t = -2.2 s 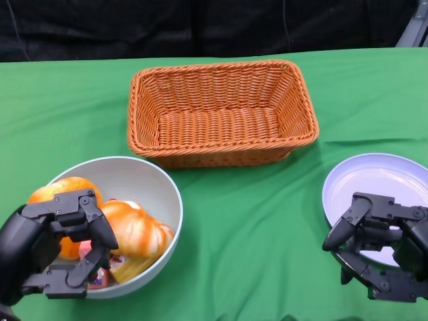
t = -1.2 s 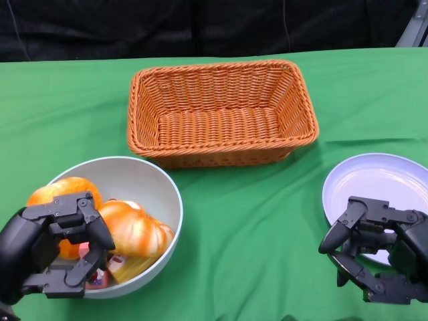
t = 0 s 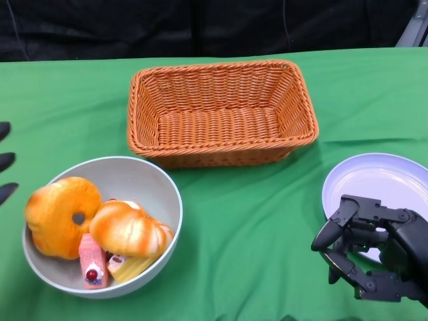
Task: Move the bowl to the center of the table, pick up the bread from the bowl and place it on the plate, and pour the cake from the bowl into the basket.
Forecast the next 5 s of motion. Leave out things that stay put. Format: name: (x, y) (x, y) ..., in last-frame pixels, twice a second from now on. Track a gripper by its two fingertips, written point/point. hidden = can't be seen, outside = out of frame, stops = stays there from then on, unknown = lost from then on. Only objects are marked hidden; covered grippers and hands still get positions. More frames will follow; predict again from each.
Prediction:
grey bowl: (102, 227) (102, 227) (102, 227) (103, 227) (103, 227) (111, 229) (124, 231) (133, 232) (163, 238) (194, 243) (215, 245)
croissant bread: (130, 230) (130, 230) (130, 230) (131, 230) (131, 230) (139, 231) (152, 234) (160, 234) (189, 241) (219, 247) (239, 249)
ring-shaped bread: (64, 217) (64, 217) (64, 217) (64, 218) (65, 218) (72, 220) (83, 222) (91, 223) (119, 229) (148, 234) (168, 235)
salmon-pink cake slice with cherry: (93, 261) (93, 261) (93, 261) (93, 262) (95, 262) (103, 263) (116, 266) (123, 267) (152, 272) (182, 278) (201, 280)
yellow cake slice: (132, 259) (132, 259) (132, 259) (132, 260) (133, 260) (141, 262) (153, 265) (160, 266) (188, 271) (217, 277) (236, 280)
left gripper: (18, 185)/(10, 126) (10, 195)/(4, 158) (6, 204)/(3, 186) (22, 207)/(18, 196) (34, 214)/(27, 207) (44, 218)/(39, 213) (53, 222)/(51, 215) (58, 221)/(59, 216) (80, 222)/(89, 220) (105, 223)/(119, 223) (123, 223)/(139, 224)
right gripper: (320, 251)/(312, 249) (318, 248)/(310, 246) (317, 246)/(308, 244) (316, 244)/(308, 242) (316, 242)/(308, 240) (316, 241)/(307, 239) (316, 240)/(307, 238) (316, 240)/(307, 237) (311, 238)/(302, 236) (307, 237)/(298, 234) (306, 237)/(296, 234)

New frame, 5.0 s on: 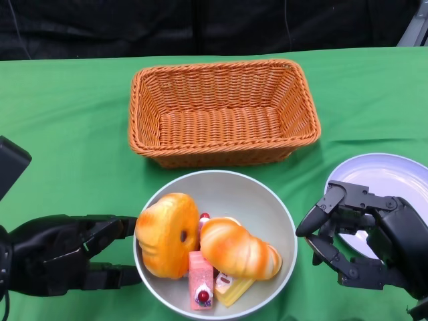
left gripper: (123, 223)/(139, 224) (124, 209)/(138, 209) (94, 195)/(103, 176) (96, 197)/(101, 162) (71, 195)/(90, 188) (70, 194)/(91, 193) (77, 195)/(97, 194) (84, 195)/(103, 195) (86, 195)/(106, 195) stops
right gripper: (306, 237)/(296, 234) (305, 237)/(296, 234) (310, 236)/(301, 233) (319, 236)/(312, 233) (321, 232)/(313, 228) (290, 240)/(270, 213) (262, 256)/(240, 208) (237, 274)/(216, 205) (230, 276)/(214, 211) (224, 277)/(210, 212) (221, 274)/(208, 215)

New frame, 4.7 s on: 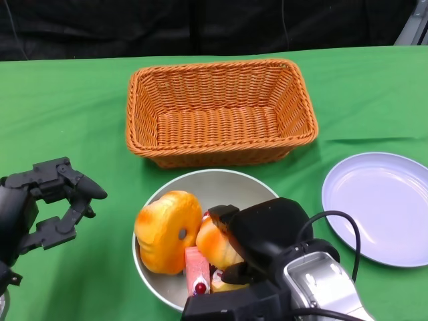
croissant bread: (234, 247) (234, 246) (232, 242) (230, 224) (245, 190) (292, 167) (347, 166) (378, 176) (373, 197) (369, 208) (370, 216)
right gripper: (221, 277)/(208, 213) (220, 273)/(208, 217) (220, 267)/(207, 216) (224, 252)/(208, 198) (241, 223)/(229, 165) (285, 201)/(279, 144) (337, 197)/(336, 144) (366, 203)/(368, 154) (362, 219)/(363, 174) (360, 226)/(358, 182) (360, 234)/(356, 187)

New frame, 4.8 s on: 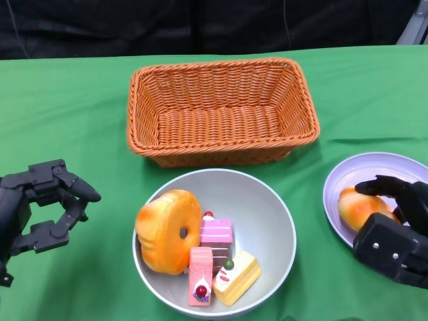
croissant bread: (370, 215) (371, 218) (372, 222) (373, 226) stops
right gripper: (361, 232)/(355, 188) (358, 237)/(356, 186) (354, 241)/(358, 184) (351, 246)/(359, 182) (313, 247)/(306, 165) (268, 253)/(247, 175) (229, 249)/(203, 178) (204, 239)/(181, 177) (192, 237)/(172, 179) (177, 234)/(164, 176) (169, 237)/(157, 179)

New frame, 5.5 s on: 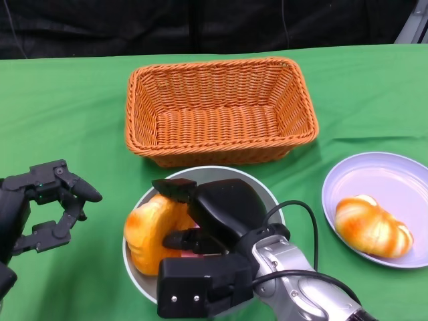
grey bowl: (204, 241) (208, 242) (207, 242) (208, 242) (211, 241) (214, 239) (215, 239) (212, 238) stops
ring-shaped bread: (158, 233) (163, 231) (162, 232) (161, 234) (162, 232) (165, 226) (167, 221) (168, 216) (184, 200) (209, 178) (259, 157)
salmon-pink cake slice with cherry: (192, 274) (196, 275) (195, 275) (197, 275) (199, 274) (201, 273) stops
right gripper: (163, 241)/(152, 183) (169, 241)/(157, 182) (170, 239)/(155, 182) (173, 235)/(152, 185) (175, 228)/(152, 185) (178, 221)/(156, 180) (180, 218)/(162, 177) (183, 213)/(164, 171) (200, 200)/(182, 156) (225, 181)/(209, 134) (274, 165)/(263, 117)

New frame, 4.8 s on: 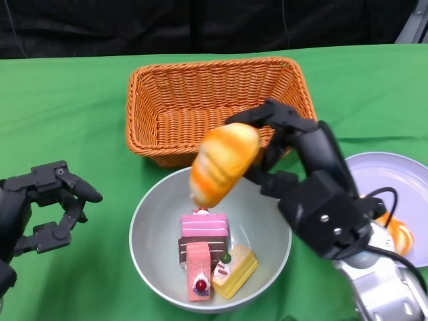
ring-shaped bread: (224, 164) (310, 146) (378, 156) (425, 195) (427, 209) (427, 199) (418, 184) (397, 176) stops
left gripper: (82, 201)/(102, 199) (81, 199)/(101, 197) (79, 198)/(99, 196) (76, 196)/(96, 195) (76, 196)/(96, 195) (75, 196)/(95, 195) (75, 196)/(95, 195) (75, 196)/(95, 195) (77, 202)/(99, 197) (93, 232)/(123, 207) (109, 261)/(146, 217)
right gripper: (241, 171)/(225, 122) (324, 158)/(318, 109) (388, 166)/(387, 119) (427, 197)/(427, 154) outside outside (427, 194)/(426, 162) (427, 181)/(427, 139) (422, 184)/(417, 135) (390, 200)/(384, 168) (359, 216)/(350, 201)

